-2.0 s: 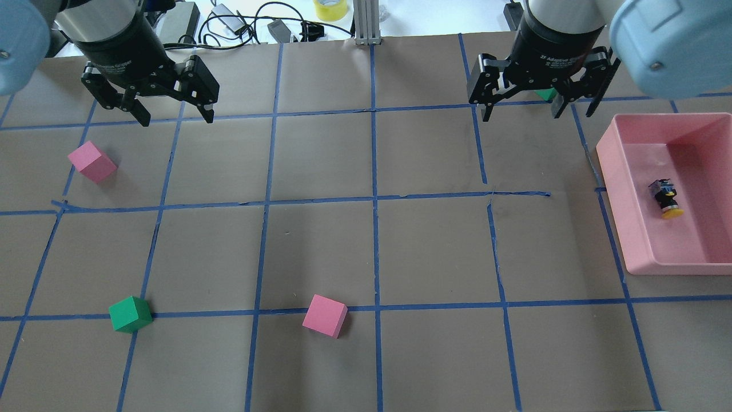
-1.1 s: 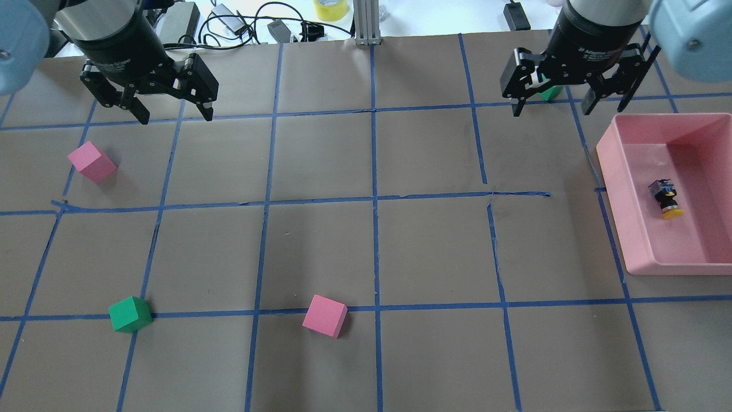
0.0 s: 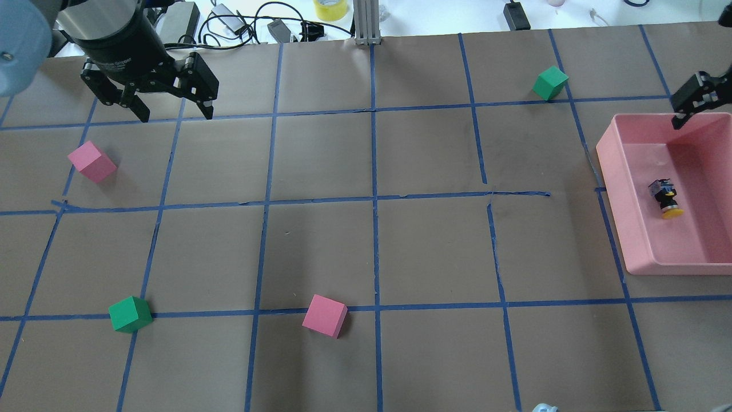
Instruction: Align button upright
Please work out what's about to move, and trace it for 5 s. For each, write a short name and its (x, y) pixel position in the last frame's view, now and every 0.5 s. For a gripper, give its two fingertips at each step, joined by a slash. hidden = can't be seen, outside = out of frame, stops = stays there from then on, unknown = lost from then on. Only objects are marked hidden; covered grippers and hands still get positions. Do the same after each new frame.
yellow-capped black push button: (666, 198) (666, 198) (666, 198) (666, 198) (666, 198) (666, 198) (666, 198) (666, 198) (665, 198) (665, 189) (668, 158)
robot's right gripper: (678, 124)/outside (682, 170)/(731, 172) (668, 186)/(713, 188) (666, 187)/(711, 189) (666, 188)/(710, 190) (657, 188)/(699, 190) (650, 188)/(690, 190) (644, 195)/(683, 196) (642, 200)/(679, 201) (651, 200)/(666, 201) (664, 186)/(678, 186)

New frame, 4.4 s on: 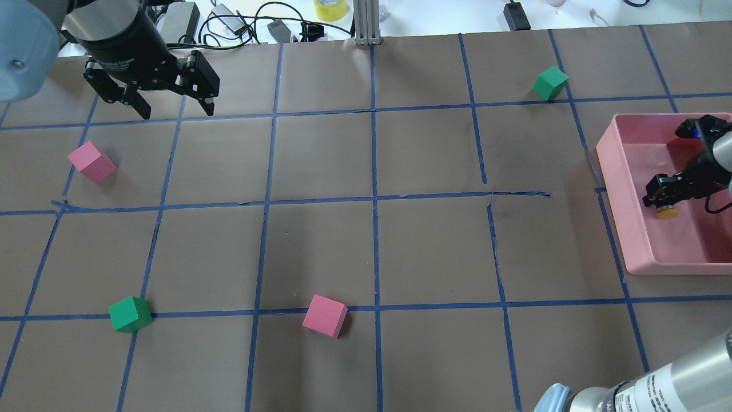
yellow-capped black push button: (665, 198) (667, 167) (670, 137) (643, 118) (539, 133) (435, 147) (375, 164) (361, 178) (361, 185) stops
robot's right gripper: (648, 201)/(668, 202) (657, 194)/(671, 194) (680, 151)/(696, 150) (624, 104)/(642, 103) (492, 112)/(508, 113) (404, 140)/(419, 141) (362, 169)/(376, 169) (354, 179)/(367, 179) (353, 187)/(373, 187) (347, 184)/(380, 183) (350, 167)/(391, 162)

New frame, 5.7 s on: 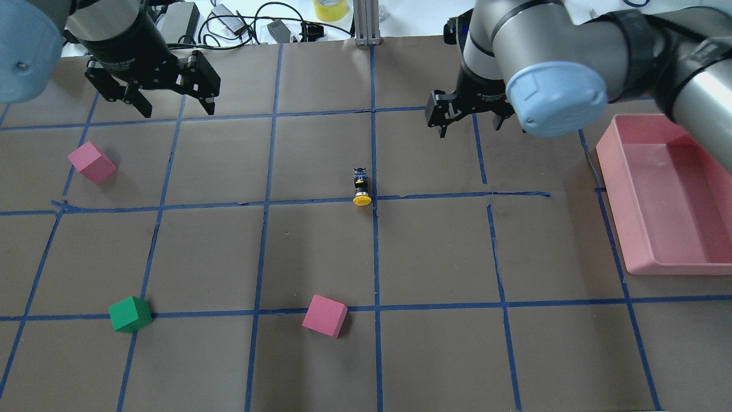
robot's left gripper: (152, 113)/(210, 110) (153, 108)/(210, 106) (163, 106)/(219, 104) (190, 148)/(244, 144) (245, 164)/(295, 158) (299, 191)/(345, 188) (330, 209)/(373, 209) (335, 216)/(375, 217) (343, 211)/(379, 211) (350, 204)/(383, 205) (356, 204)/(376, 205)
robot's right gripper: (443, 132)/(493, 126) (484, 124)/(544, 118) (487, 118)/(548, 112) (490, 115)/(552, 109) (491, 115)/(552, 110) (489, 119)/(550, 114) (491, 119)/(551, 114) stops

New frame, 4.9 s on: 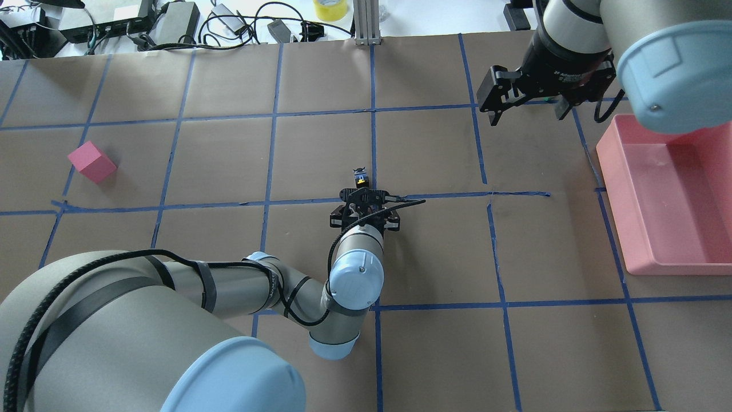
yellow-capped black push button: (363, 187) (359, 178) hidden (360, 171) (370, 179) (373, 183) (379, 186) stops
robot's left gripper: (356, 204)/(377, 205) (358, 193)/(374, 194) (349, 173)/(366, 174) (358, 177)/(375, 171) (370, 187)/(383, 173) (374, 188)/(385, 174) (378, 189)/(389, 175) (366, 175)/(384, 151) (331, 130)/(361, 93) (308, 95)/(349, 59) (237, 109)/(291, 104)

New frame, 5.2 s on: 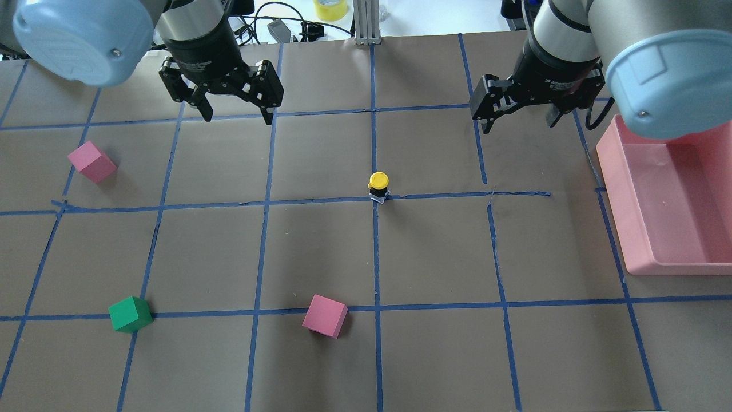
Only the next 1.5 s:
robot's left gripper: (213, 118)/(268, 120) (186, 123)/(243, 127) (188, 108)/(242, 111) (189, 96)/(243, 101)

